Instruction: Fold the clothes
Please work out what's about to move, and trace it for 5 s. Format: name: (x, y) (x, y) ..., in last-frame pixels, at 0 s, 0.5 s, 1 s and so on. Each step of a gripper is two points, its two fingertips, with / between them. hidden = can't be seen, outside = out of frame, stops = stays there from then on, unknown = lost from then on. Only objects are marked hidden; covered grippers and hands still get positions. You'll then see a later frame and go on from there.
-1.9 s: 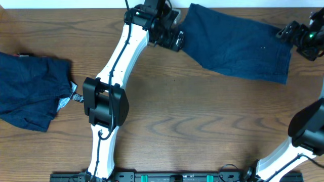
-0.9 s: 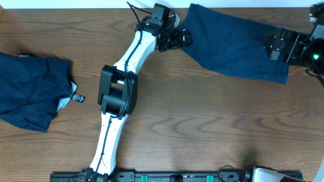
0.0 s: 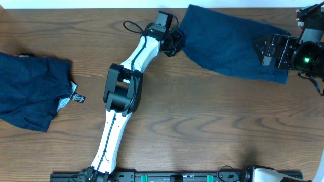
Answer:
navy blue shorts: (235, 47) (227, 51) (210, 62) (200, 68) (197, 71) (202, 66) (190, 67) (183, 74) (176, 82) (171, 87) (170, 87)
robot's left gripper: (184, 44)/(184, 44) (177, 61)/(178, 61) (158, 77)/(158, 77) (146, 87)/(147, 87) (149, 97)/(149, 96) (152, 85)/(152, 84) (140, 66)/(141, 66) (151, 81)/(152, 81) (137, 103)/(137, 102) (127, 125)/(134, 118) (124, 119)/(140, 101)
robot's right gripper: (254, 44)/(283, 47) (254, 42)/(283, 45) (251, 41)/(280, 45) (242, 41)/(267, 46) (238, 40)/(261, 45) (237, 41)/(261, 45) (238, 41)/(261, 44) (237, 43)/(261, 46) (237, 44)/(261, 47) (230, 45)/(253, 47) (227, 44)/(251, 46)

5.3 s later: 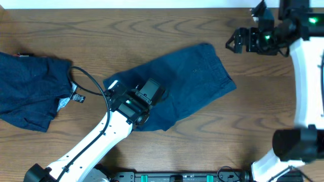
navy blue shorts: (170, 87) (170, 87) (170, 87) (165, 89) (170, 83) (186, 73) (214, 61) (229, 55) (226, 58) (227, 59) (230, 59)
robot's left gripper: (123, 112)/(140, 94) (123, 111)/(141, 94) (122, 110)/(142, 94) (122, 110)/(142, 95) (125, 111)/(144, 95) (126, 109)/(146, 94) (129, 104)/(149, 90) (129, 104)/(149, 90) (136, 98)/(158, 87) (172, 83)/(192, 77) (181, 74)/(193, 64)
robot's right gripper: (227, 45)/(250, 47) (221, 65)/(240, 69) (221, 67)/(235, 74) (200, 70)/(211, 73) (199, 77)/(199, 77) (241, 70)/(241, 70) (255, 68)/(255, 68) (260, 48)/(260, 48) (248, 49)/(248, 49) (265, 56)/(265, 56) (262, 56)/(262, 56)

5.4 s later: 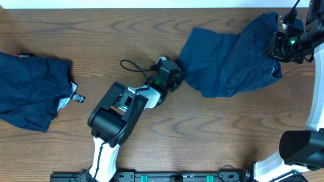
navy blue shorts: (232, 60) (213, 59) (196, 70) (193, 73) (193, 74) (192, 75) (192, 76) (184, 78) (174, 82) (169, 83) (168, 83)
robot's left gripper: (182, 71)/(183, 71) (148, 83)/(148, 82) (134, 93)/(134, 92) (147, 111)/(161, 103) (134, 89)/(145, 80) (131, 84)/(137, 78) (139, 78)/(139, 77) (139, 79)/(139, 79) stops
robot's right gripper: (265, 53)/(265, 53) (259, 55)/(259, 55) (241, 58)/(241, 58) (241, 59)/(241, 59) (241, 59)/(241, 59) (240, 60)/(240, 60) (239, 61)/(239, 61) (221, 59)/(221, 59) (186, 66)/(186, 66) (166, 75)/(166, 75) (163, 73)/(163, 73)

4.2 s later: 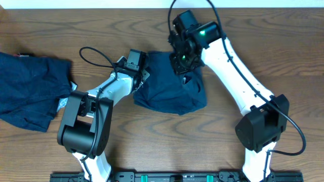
navy blue shorts: (170, 83) (168, 83) (167, 82) (166, 82) (164, 82) (161, 82) (152, 83) (146, 82) stops
robot's left gripper: (139, 80)/(139, 80) (139, 80)/(139, 80) (139, 81)/(139, 81) (137, 83)/(144, 76) (129, 87)/(134, 82) (110, 94)/(117, 88) (84, 91)/(91, 83) (76, 97)/(84, 88) (76, 98)/(84, 88) (92, 95)/(106, 82) (110, 99)/(128, 85)
robot's right gripper: (176, 71)/(176, 71) (164, 75)/(164, 75) (161, 72)/(161, 72) (160, 71)/(160, 71) (160, 71)/(160, 71) (160, 71)/(160, 71) (155, 70)/(155, 70) (138, 76)/(150, 69) (134, 76)/(152, 66) (164, 65)/(187, 58) (174, 68)/(195, 60)

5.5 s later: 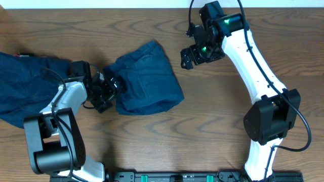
navy blue shorts: (145, 81) (152, 78) (158, 76) (162, 75) (158, 74) (128, 62) (75, 54) (37, 60) (29, 76) (25, 82) (28, 84)
robot's left gripper: (112, 104)/(126, 90) (131, 89)/(137, 79) (139, 88)/(142, 79) (145, 86)/(147, 83) (144, 84)/(144, 84) (123, 55)/(123, 55) (75, 31)/(75, 30) (15, 48)/(16, 48) (8, 77)/(8, 76) outside outside

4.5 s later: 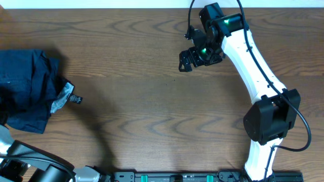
navy blue shorts: (25, 82) (28, 84) (28, 86) (28, 86) (29, 86) (31, 87) stops
robot's left gripper: outside outside (7, 148)/outside outside (2, 70)/(2, 69) (23, 79)/(23, 78) (26, 77)/(26, 74) (4, 59)/(6, 52) (47, 48)/(51, 45) (84, 49)/(92, 55) (83, 54)/(100, 72)
robot's right gripper: (180, 69)/(201, 64) (180, 70)/(201, 64) (181, 71)/(202, 66) (181, 74)/(202, 69) (182, 76)/(203, 70) (183, 79)/(204, 74) (183, 80)/(204, 75) (187, 78)/(208, 73) (212, 51)/(237, 48) (245, 55)/(280, 45) (250, 62)/(287, 51)

